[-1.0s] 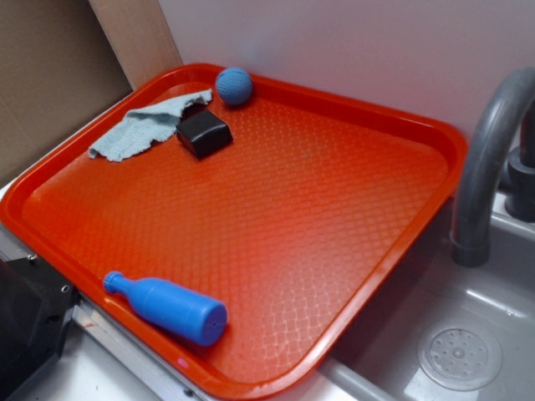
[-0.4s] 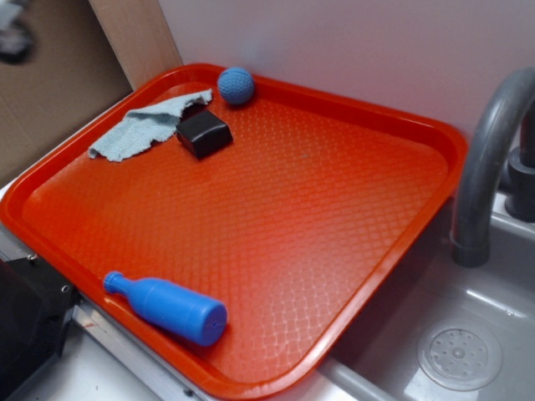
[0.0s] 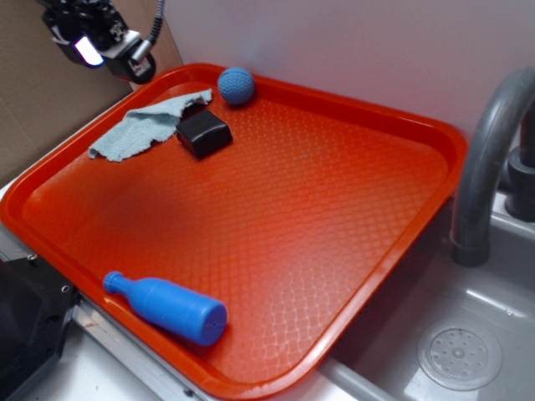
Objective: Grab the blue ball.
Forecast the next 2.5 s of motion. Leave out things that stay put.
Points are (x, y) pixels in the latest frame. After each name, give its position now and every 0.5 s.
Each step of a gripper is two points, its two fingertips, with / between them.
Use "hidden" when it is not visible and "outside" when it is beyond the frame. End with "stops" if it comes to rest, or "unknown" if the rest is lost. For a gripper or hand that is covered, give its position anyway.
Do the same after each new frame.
robot's right gripper: (99, 52)/(140, 62) (105, 58)/(145, 66) (168, 57)/(207, 71) (208, 70)/(242, 87) (220, 81)/(254, 98) (227, 80)/(254, 94)

